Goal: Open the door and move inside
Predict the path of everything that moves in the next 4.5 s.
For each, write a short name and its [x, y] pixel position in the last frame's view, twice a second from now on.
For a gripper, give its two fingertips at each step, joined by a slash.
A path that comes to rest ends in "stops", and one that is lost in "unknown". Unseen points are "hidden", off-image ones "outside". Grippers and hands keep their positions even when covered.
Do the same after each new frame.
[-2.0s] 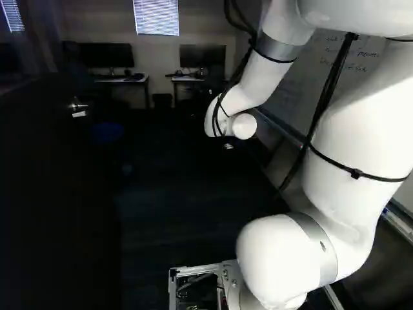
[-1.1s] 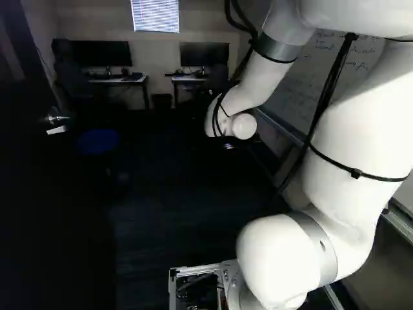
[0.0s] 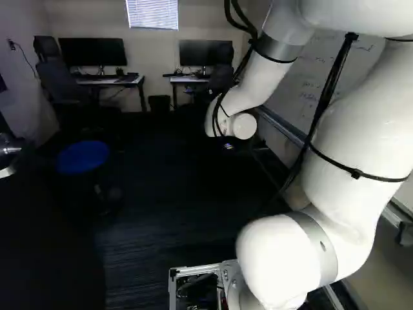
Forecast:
robot's right gripper: [200, 116]/[224, 115] [200, 116]/[224, 115] [200, 116]/[224, 115] [200, 116]/[224, 115] [200, 116]/[224, 114] [200, 116]/[224, 115] [202, 119]/[227, 117] [206, 125]/[232, 124] [211, 134]/[238, 133] [213, 139]/[241, 138]

